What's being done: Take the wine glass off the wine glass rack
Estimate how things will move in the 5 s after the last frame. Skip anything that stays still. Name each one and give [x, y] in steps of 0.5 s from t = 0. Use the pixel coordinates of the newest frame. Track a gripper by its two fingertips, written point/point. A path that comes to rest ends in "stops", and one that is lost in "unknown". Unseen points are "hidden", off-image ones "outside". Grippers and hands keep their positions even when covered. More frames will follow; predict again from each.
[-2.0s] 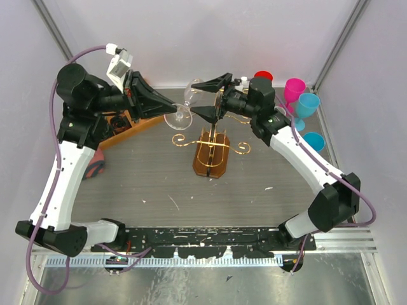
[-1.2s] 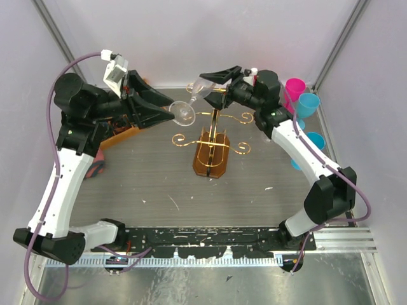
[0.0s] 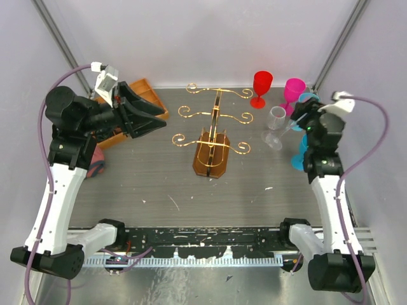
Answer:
clear wine glass: [289, 128] [281, 142] [276, 152] [277, 157] stops
robot's left gripper: [165, 111]/[167, 121] [166, 111]/[168, 120] [168, 109]/[170, 117] [168, 109]/[170, 116] [168, 109]/[170, 116] [167, 109]/[170, 115] [130, 100]/[148, 94] [118, 114]/[139, 106] stops
robot's right gripper: [298, 103]/[313, 110] [281, 125]/[297, 129] [274, 133]/[290, 135] [275, 136]/[290, 139] [271, 136]/[292, 139] [272, 124]/[298, 127] [254, 74]/[282, 73] [253, 78]/[279, 79] stops

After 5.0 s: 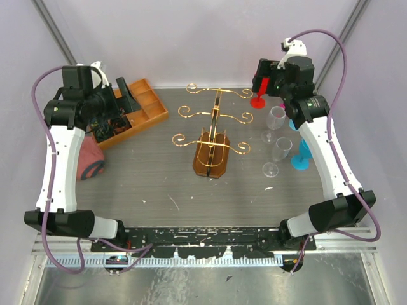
robot's left gripper: [118, 113]/[139, 106] [118, 115]/[140, 107] [118, 114]/[139, 107] [118, 114]/[139, 107] [120, 118]/[140, 110] [124, 120]/[144, 112] [128, 119]/[146, 111] [140, 115]/[140, 115] [143, 121]/[147, 120] [132, 124]/[148, 118] [129, 123]/[146, 116]
robot's right gripper: [254, 80]/[280, 81] [254, 80]/[279, 82] [254, 82]/[279, 83] [254, 82]/[279, 84] [231, 91]/[254, 88] [225, 93]/[248, 88] [223, 97]/[245, 92] [236, 96]/[236, 96] [230, 98]/[230, 98] [223, 102]/[240, 96] [226, 106]/[246, 99]

